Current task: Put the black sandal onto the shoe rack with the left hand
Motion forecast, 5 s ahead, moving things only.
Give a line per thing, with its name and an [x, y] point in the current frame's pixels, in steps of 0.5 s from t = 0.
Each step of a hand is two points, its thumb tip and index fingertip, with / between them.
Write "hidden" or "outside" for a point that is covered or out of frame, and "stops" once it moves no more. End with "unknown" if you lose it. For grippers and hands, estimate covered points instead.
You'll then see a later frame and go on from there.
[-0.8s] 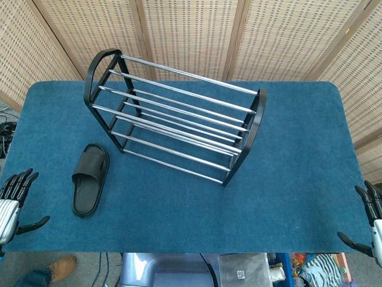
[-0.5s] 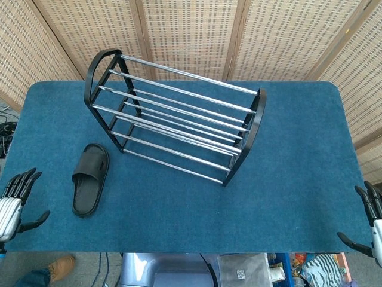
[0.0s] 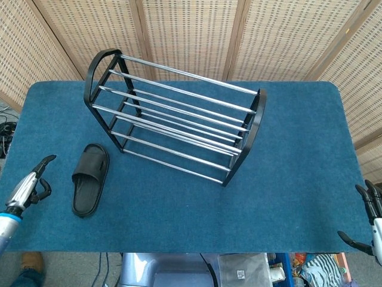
black sandal: [90, 179] [91, 180] [94, 188] [98, 198] [99, 199] [99, 199] [99, 199] [100, 198] [101, 195] [102, 190] [105, 181]
left robot hand: [41, 180]/[56, 156] [68, 176]/[76, 153] [91, 179]/[97, 161] [98, 196]/[112, 173] [80, 218]/[97, 173] [80, 224]/[82, 179] [87, 223]/[80, 183] [91, 220]/[84, 180] [95, 214]/[90, 181] [98, 208]/[93, 180] [100, 200]/[92, 170]

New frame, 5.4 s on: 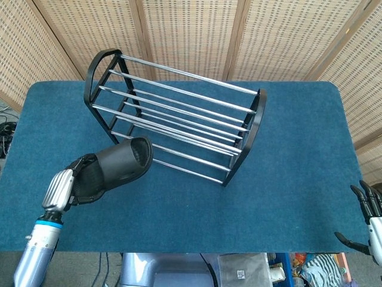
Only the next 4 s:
black sandal: [110, 170] [132, 142] [153, 132] [149, 127] [148, 125] [149, 127] stops
left robot hand: [103, 191]/[96, 157] [126, 163]/[120, 130] [147, 152]/[137, 123] [143, 148]/[132, 120] [141, 148]/[131, 120] [141, 144]/[130, 115] [139, 147]/[128, 115] [126, 165]/[119, 129] [115, 179]/[108, 139]
right robot hand: [335, 233]/[350, 186] [335, 231]/[352, 184] [337, 230]/[353, 183] [339, 230]/[357, 182] [340, 230]/[359, 182] [341, 230]/[359, 182] [340, 230]/[359, 183] [339, 232]/[357, 184] [338, 233]/[355, 185]

